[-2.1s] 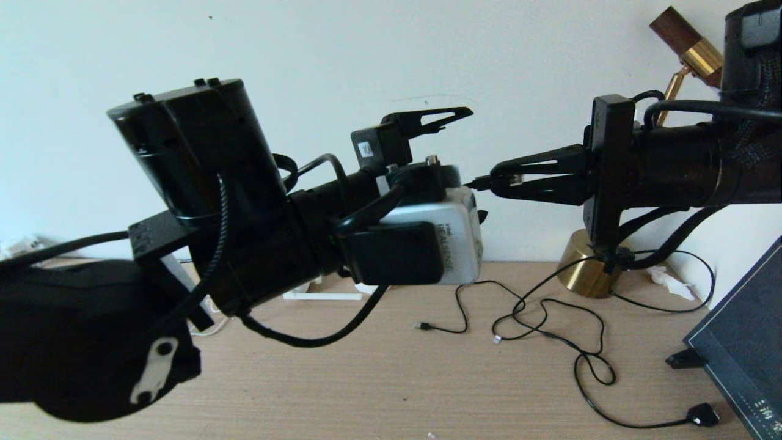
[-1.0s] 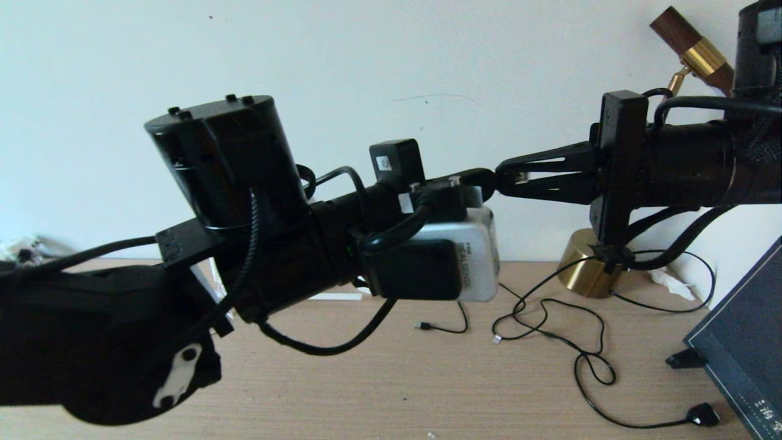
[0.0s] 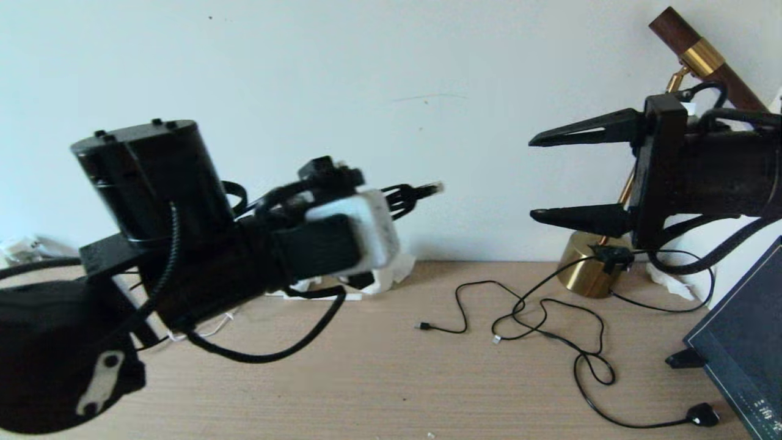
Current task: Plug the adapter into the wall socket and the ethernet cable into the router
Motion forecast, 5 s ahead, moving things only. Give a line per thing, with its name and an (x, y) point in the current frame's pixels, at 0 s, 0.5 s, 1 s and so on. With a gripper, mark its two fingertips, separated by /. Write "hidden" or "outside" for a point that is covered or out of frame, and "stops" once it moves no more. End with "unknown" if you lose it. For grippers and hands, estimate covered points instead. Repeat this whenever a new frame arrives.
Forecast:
black ethernet cable: (413, 194) (198, 317) (177, 346) (171, 363) (169, 356) (171, 347) (169, 344) stops
left gripper: (412, 188)/(414, 202) (281, 227)/(284, 235) (247, 282)/(253, 287) (228, 327)/(236, 330) (238, 323)/(246, 326) (242, 310)/(250, 312) stops
right gripper: (529, 143)/(530, 214) (621, 251)/(619, 262) outside outside outside outside outside outside outside outside outside

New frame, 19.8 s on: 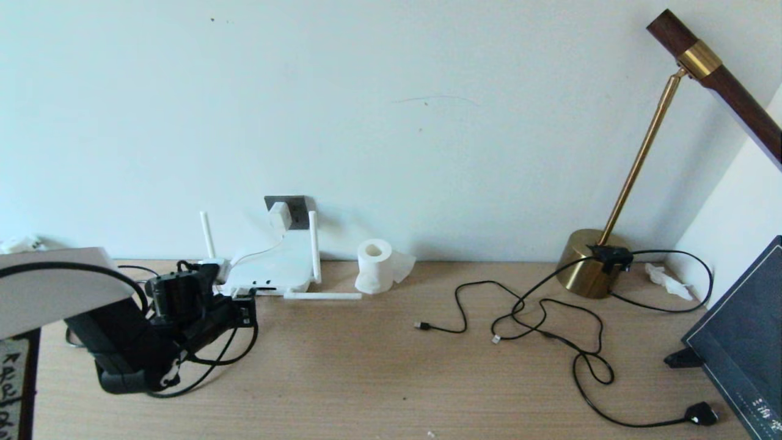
left gripper: (246, 296)/(253, 298) (247, 293)/(254, 296) (248, 293)/(255, 296) (248, 293)/(255, 296) (241, 292)/(264, 295) (233, 289)/(269, 291) (226, 257)/(237, 260) outside outside outside outside

